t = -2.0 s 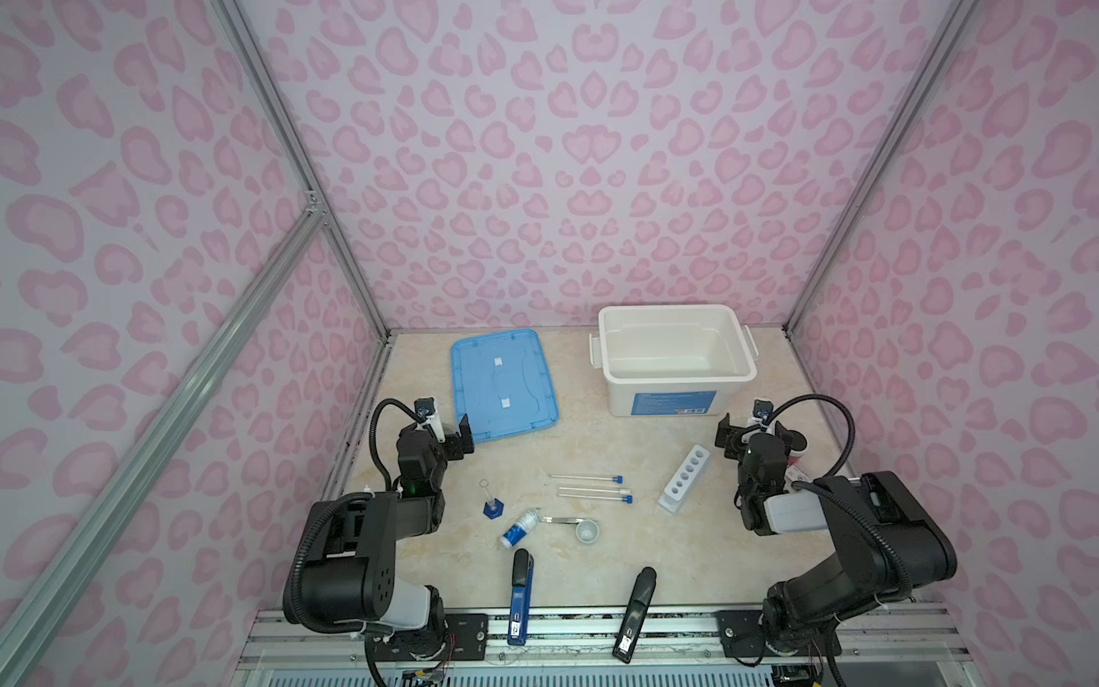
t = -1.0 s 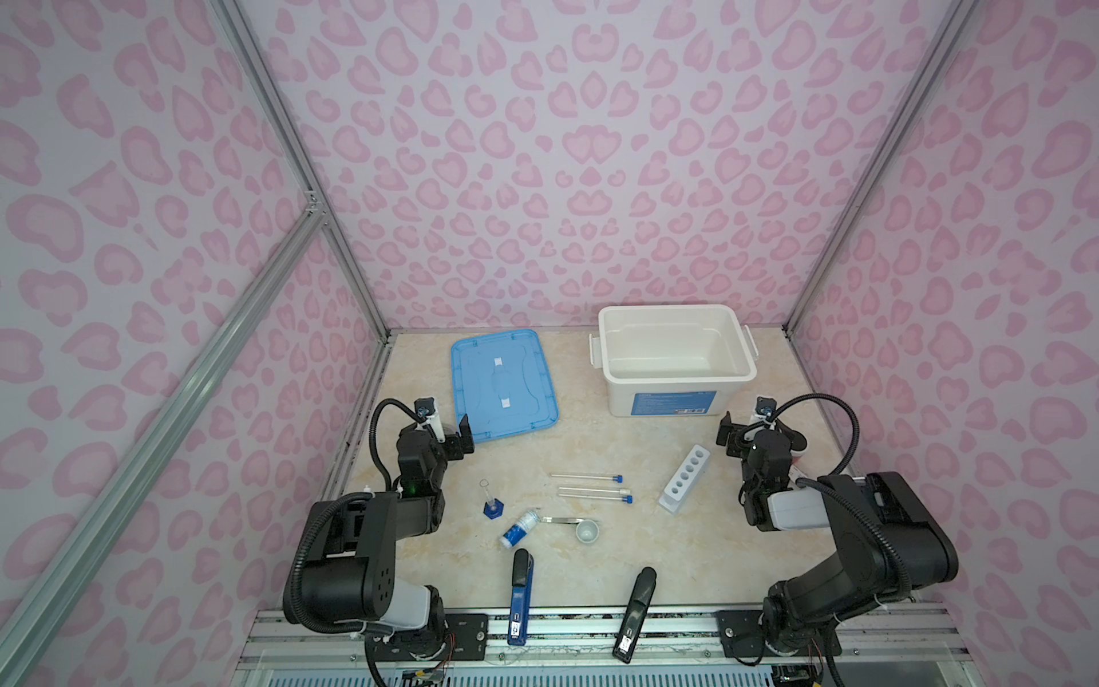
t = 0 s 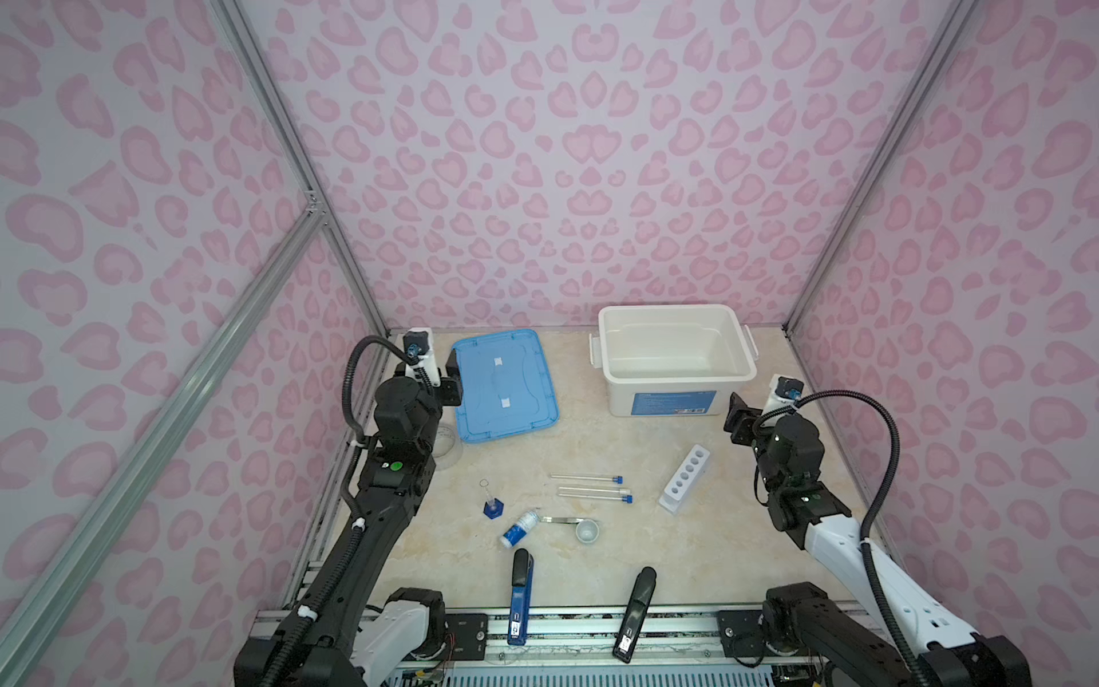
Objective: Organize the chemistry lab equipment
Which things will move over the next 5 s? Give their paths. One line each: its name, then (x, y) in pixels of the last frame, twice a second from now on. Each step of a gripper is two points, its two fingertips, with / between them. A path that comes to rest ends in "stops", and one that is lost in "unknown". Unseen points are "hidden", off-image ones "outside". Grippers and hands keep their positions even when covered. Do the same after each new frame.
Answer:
robot's left gripper: (424, 352)/(454, 352) (558, 393)/(573, 412) (584, 448)/(591, 468) (591, 458)/(596, 476) (591, 465)/(596, 482) (596, 462)/(600, 476) (597, 467)/(601, 480) (596, 471)/(599, 484) (597, 474)/(599, 481) (599, 472)/(601, 479) (611, 458)/(613, 464)
robot's right gripper: (735, 395)/(771, 401) (726, 393)/(757, 397) (715, 402)/(740, 403) (714, 408)/(738, 409) (713, 412)/(736, 413) (711, 413)/(734, 415) (711, 412)/(734, 414) (710, 413)/(732, 414) stops

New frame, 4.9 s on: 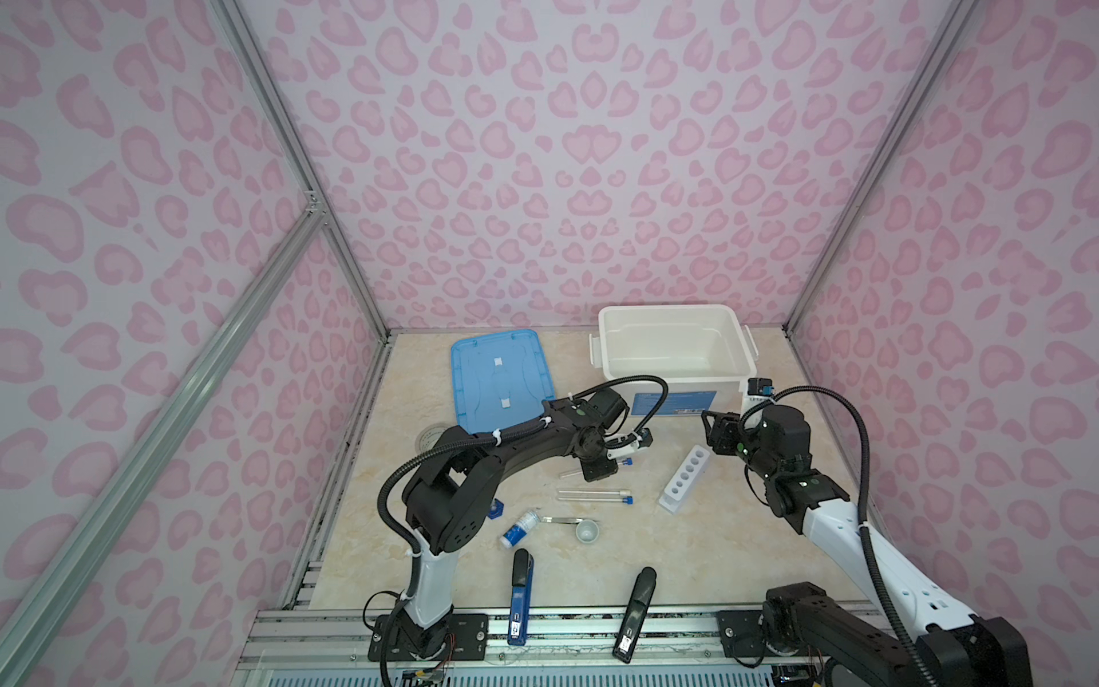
blue-capped test tube: (594, 469) (611, 447) (618, 440) (623, 438) (626, 438) (628, 438) (630, 437) (658, 435) (698, 440) stops
robot's left gripper: (607, 464)/(608, 471) (625, 440)/(628, 446) (634, 436)/(637, 442) (645, 438)/(647, 444) (648, 437)/(650, 443) (650, 438)/(652, 445) (649, 430)/(653, 449) (624, 415)/(633, 438) (584, 389)/(599, 410) stops
robot's right gripper: (704, 413)/(726, 415) (702, 410)/(724, 410) (671, 428)/(687, 419) (649, 429)/(661, 420) (646, 426)/(653, 421) (649, 425)/(652, 423) (650, 424)/(653, 421) (665, 424)/(669, 422) (698, 420)/(703, 418) (712, 413)/(718, 412) (711, 414)/(716, 414)

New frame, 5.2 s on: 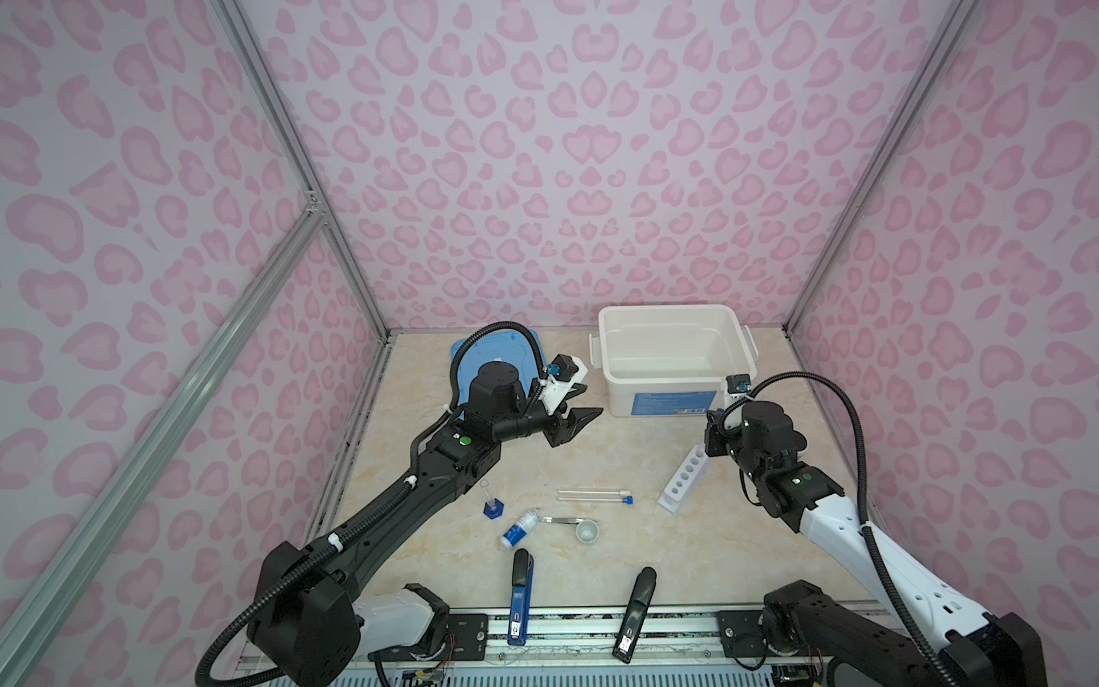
robot's left gripper: (586, 388)/(601, 410) (584, 386)/(599, 408) (583, 385)/(598, 406) (583, 381)/(600, 402) (585, 381)/(602, 403) (580, 415)/(594, 436) (592, 460)/(602, 481) (595, 466)/(604, 488) stops
robot's right gripper: (710, 413)/(715, 412) (709, 419)/(715, 418) (707, 425)/(713, 424) (707, 427)/(712, 427) (703, 424)/(720, 423) (718, 403)/(738, 402) (713, 408)/(733, 405) (710, 415)/(730, 413) stops

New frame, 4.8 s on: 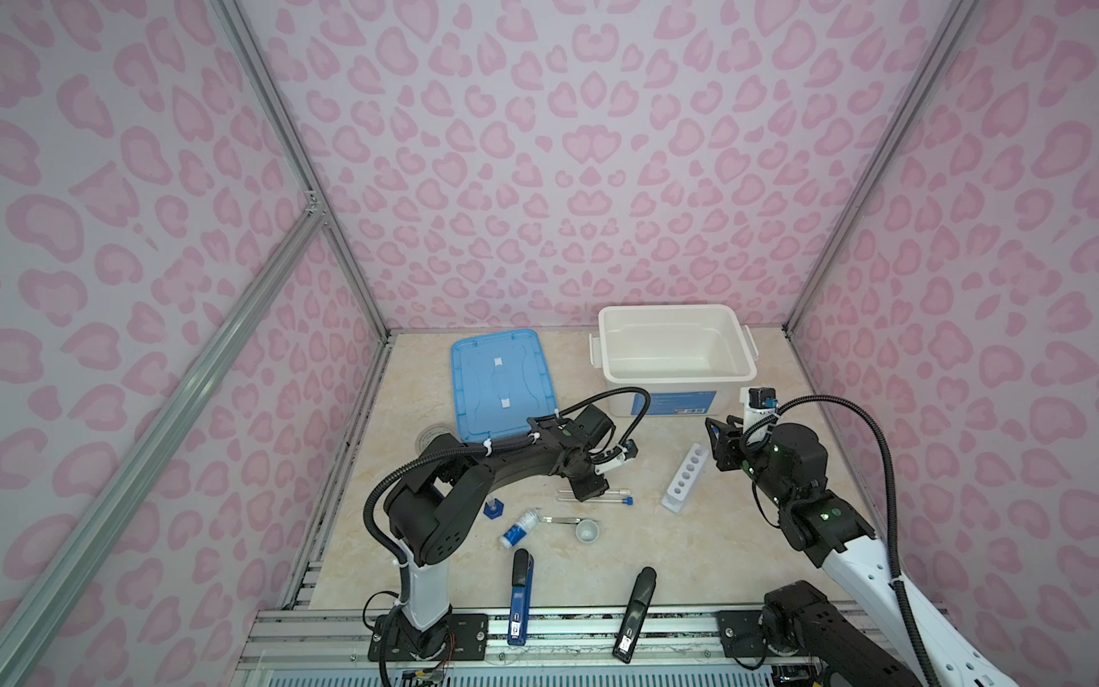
white-capped test tube: (592, 489) (592, 488) (594, 483) (598, 471) (603, 455) (607, 432) (612, 425) (613, 424) (614, 424) (631, 425) (684, 434)
robot's left gripper: (593, 474)/(601, 494) (594, 476)/(602, 494) (599, 478)/(603, 487) (601, 478)/(603, 484) (608, 454)/(611, 460) (612, 427)/(616, 434) (622, 425)/(625, 431) (623, 426)/(626, 433) (623, 426)/(626, 433) (616, 414)/(629, 440) (607, 406)/(623, 432)
robot's right gripper: (707, 420)/(726, 418) (709, 420)/(728, 419) (711, 420)/(729, 419) (711, 418)/(730, 417) (711, 411)/(731, 410) (686, 417)/(703, 411) (651, 418)/(661, 411) (632, 411)/(639, 405) (626, 408)/(629, 405) (630, 407)/(632, 405) (685, 416)/(690, 415)

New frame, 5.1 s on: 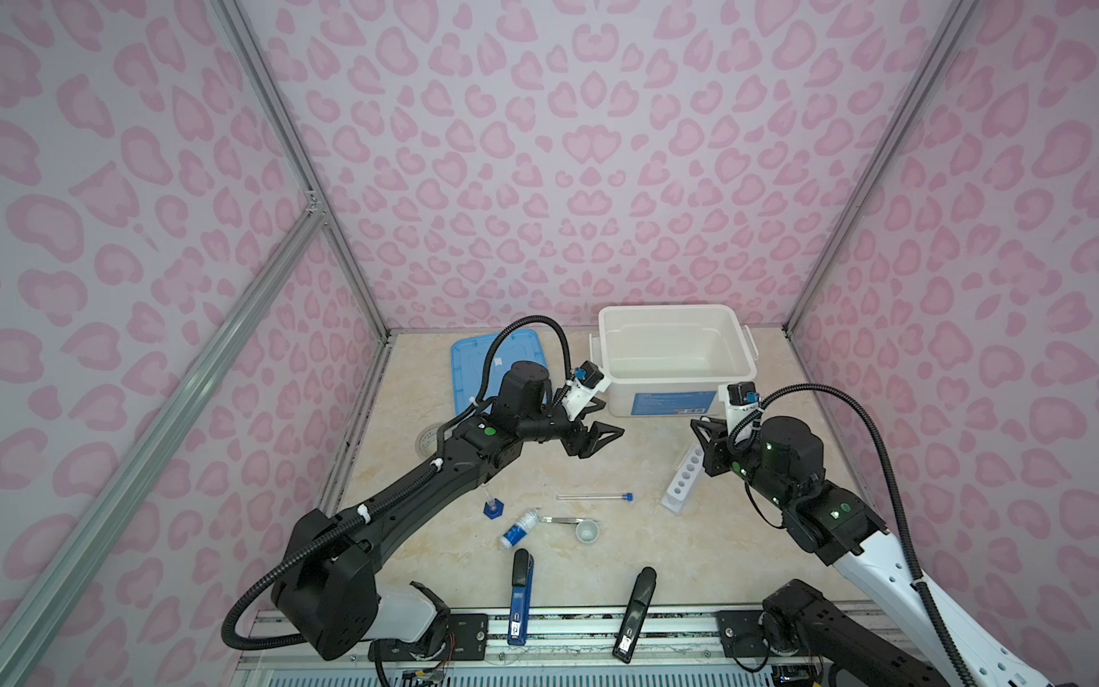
robot's left gripper: (606, 406)/(623, 432) (605, 406)/(621, 432) (604, 406)/(621, 431) (604, 406)/(621, 432) (605, 406)/(622, 431) (606, 406)/(623, 431) (607, 407)/(623, 431) (606, 405)/(623, 430) (601, 416)/(617, 441) (596, 438)/(611, 461) (589, 468)/(602, 493)
robot's right gripper: (693, 421)/(698, 420) (710, 427)/(716, 426) (711, 427)/(716, 426) (710, 425)/(715, 425) (705, 426)/(710, 426) (703, 424)/(708, 424) (699, 423)/(707, 422) (701, 424)/(710, 423) (705, 417)/(715, 416) (718, 408)/(728, 406) (720, 410)/(730, 409)

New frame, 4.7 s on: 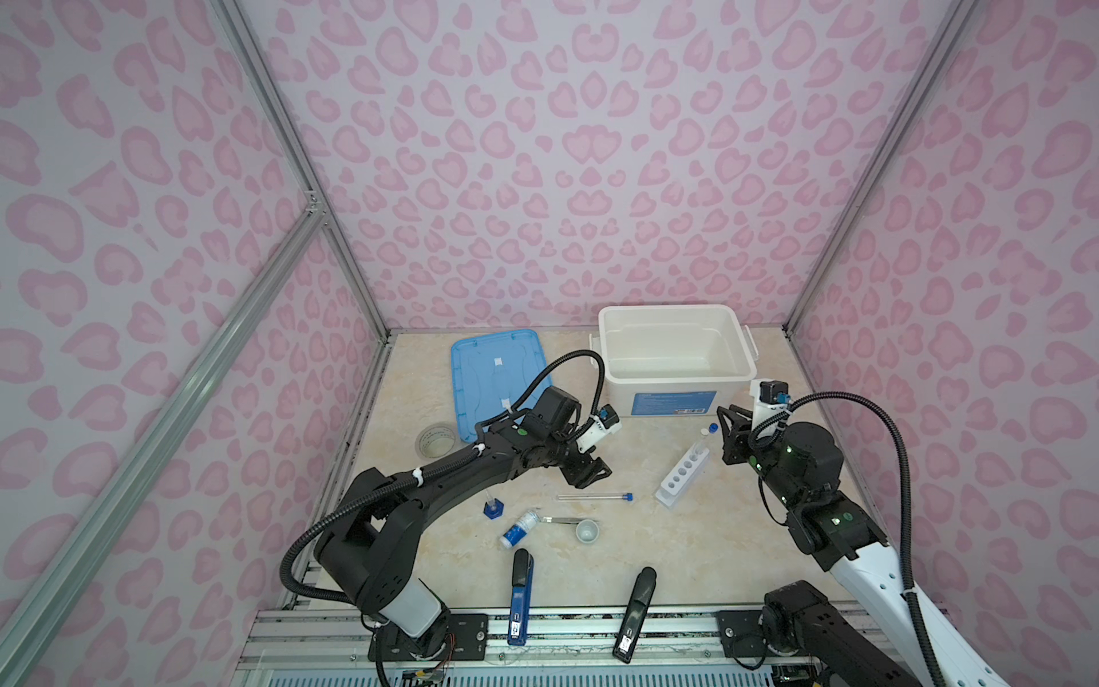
blue-capped test tube: (594, 496) (594, 496) (594, 496) (594, 496) (594, 496) (594, 494) (598, 480) (606, 460) (615, 447) stops
robot's left gripper: (595, 451)/(610, 474) (585, 472)/(596, 497) (579, 481)/(589, 507) (581, 485)/(588, 502) (582, 488)/(588, 504) (586, 492)/(589, 501) (590, 487)/(592, 493) (605, 460)/(608, 466) stops
robot's right gripper: (719, 408)/(729, 407) (720, 412)/(730, 411) (722, 413)/(731, 412) (722, 414)/(731, 414) (722, 416)/(731, 416) (721, 415)/(731, 415) (720, 413)/(729, 413) (690, 409)/(705, 406) (660, 439)/(672, 432) (640, 441)/(651, 434) (637, 439)/(644, 434)

